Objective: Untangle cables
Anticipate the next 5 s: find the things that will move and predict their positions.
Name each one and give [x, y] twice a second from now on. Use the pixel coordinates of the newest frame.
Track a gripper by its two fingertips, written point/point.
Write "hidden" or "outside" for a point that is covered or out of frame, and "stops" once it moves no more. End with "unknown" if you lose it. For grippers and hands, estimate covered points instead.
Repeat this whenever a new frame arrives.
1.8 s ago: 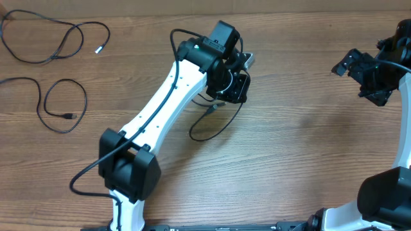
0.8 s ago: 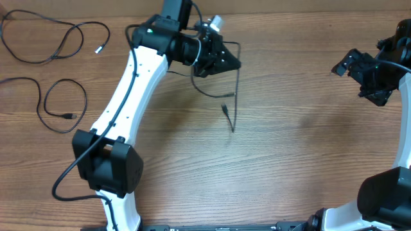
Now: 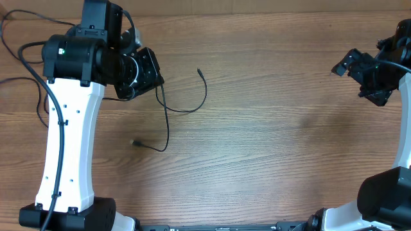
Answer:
black USB cable with slim plug: [172, 110] [157, 109] [128, 117] [89, 126] [62, 150] [50, 157] [41, 158] [39, 150] [39, 146] [39, 146] [38, 150]
robot's left gripper: [163, 81]/[163, 81] [141, 93]/[141, 92] [97, 101]/[97, 100] [53, 112]/[53, 111] [8, 145]/[8, 145] outside outside outside [9, 166]/[14, 154] [23, 176]/[29, 163] [22, 181]/[22, 181]

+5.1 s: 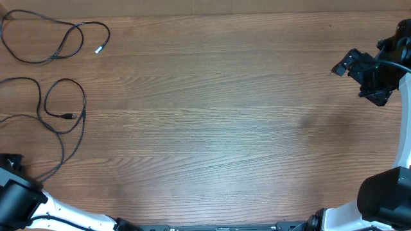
black USB cable with slim plug: [37, 151] [33, 160] [33, 160] [33, 160] [33, 160] [33, 160] [33, 160] [33, 160] [33, 166] [32, 171] [32, 167]
robot's left gripper: [23, 183]/[23, 183] outside [20, 152]/[26, 137] [48, 131]/[57, 119] [40, 129]/[50, 117] [28, 128]/[37, 115] [18, 133]/[26, 117] [23, 136]/[28, 125] [28, 140]/[28, 140] [5, 169]/[11, 156] [20, 152]/[26, 138]

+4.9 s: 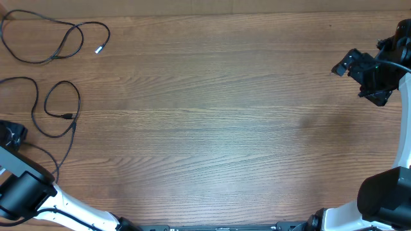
black USB cable with slim plug: [32, 167] [32, 167] [32, 167] [32, 167] [35, 170] [38, 170] stops
robot's left gripper: [16, 156]/[23, 141] [41, 138]/[48, 125] [71, 149]/[81, 138] [62, 147]/[73, 138] [75, 148]/[75, 148] [87, 150]/[87, 150] [71, 138]/[72, 138] [77, 148]/[85, 140] [82, 149]/[85, 146] [89, 156]/[89, 156] [63, 153]/[74, 141]

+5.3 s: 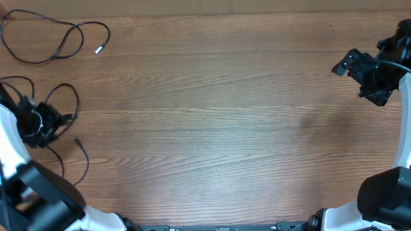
robot's left gripper: [60, 136]/[71, 122] [144, 101]/[178, 104] [158, 104]/[192, 112] stops
robot's right gripper: [335, 72]/[362, 92] [335, 71]/[362, 92] [312, 75]/[331, 98] [313, 109]/[340, 124] [303, 147]/[331, 161] [306, 135]/[335, 148] [283, 147]/[312, 137] [285, 136]/[318, 123] [299, 126]/[332, 123] [295, 130]/[329, 127] [296, 130]/[332, 127]

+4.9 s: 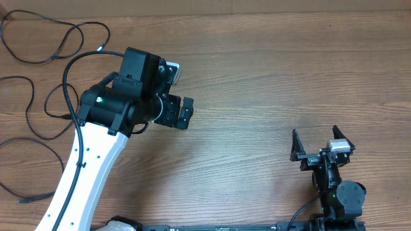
robot's left gripper: [158, 104]/[191, 112] [158, 104]/[191, 112] [158, 104]/[191, 112] [153, 108]/[187, 115] [138, 133]/[170, 136] [113, 143]/[148, 147] [113, 134]/[149, 138] [107, 137]/[141, 134] stops

